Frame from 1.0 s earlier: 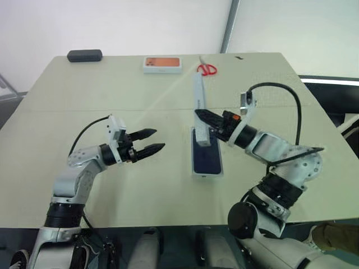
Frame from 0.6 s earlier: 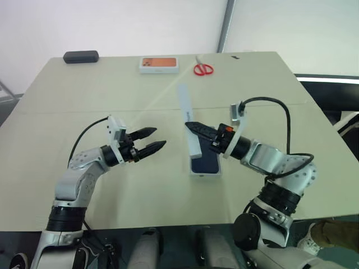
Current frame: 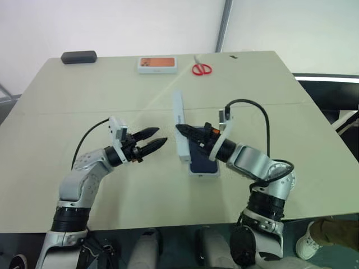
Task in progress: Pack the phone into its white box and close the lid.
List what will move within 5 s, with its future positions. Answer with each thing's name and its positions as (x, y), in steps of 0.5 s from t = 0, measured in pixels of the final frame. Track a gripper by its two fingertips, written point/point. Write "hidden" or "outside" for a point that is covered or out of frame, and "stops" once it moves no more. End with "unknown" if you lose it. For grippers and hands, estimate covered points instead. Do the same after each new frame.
white box lid with blue phone picture: (181, 127) (177, 139) (188, 142) (192, 146) (197, 149) (202, 148) (208, 148) (210, 148) (211, 149) stops
white box base holding blue phone: (205, 151) (205, 151) (205, 151) (205, 151) (205, 151) (207, 152) (208, 152) (210, 152) stops
left gripper: (159, 128)/(168, 138) (164, 136)/(164, 137) (183, 143)/(183, 144) (177, 142)/(178, 143) (173, 141)/(173, 142) (181, 144)/(181, 146) (189, 147)/(190, 149) (192, 145)/(193, 147) (193, 146)/(194, 148) stops
right gripper: (175, 126)/(177, 128) (172, 136)/(174, 138) (183, 133)/(186, 136) (204, 132)/(202, 138) (220, 134)/(219, 136) (221, 138)/(221, 139) (223, 142)/(222, 143) (226, 143)/(226, 145) (227, 145)/(227, 147) (228, 147)/(228, 149) (228, 151)/(228, 152)

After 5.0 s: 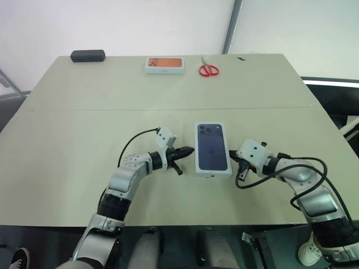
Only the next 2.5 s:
left gripper: (194, 148)/(195, 150) (193, 150)/(194, 151) (201, 120)/(201, 121) (197, 122)/(201, 127) (186, 126)/(195, 135) (140, 132)/(153, 144)
right gripper: (228, 151)/(228, 152) (227, 157)/(227, 159) (234, 119)/(233, 121) (227, 122)/(222, 128) (225, 124)/(217, 136) (231, 139)/(221, 161)

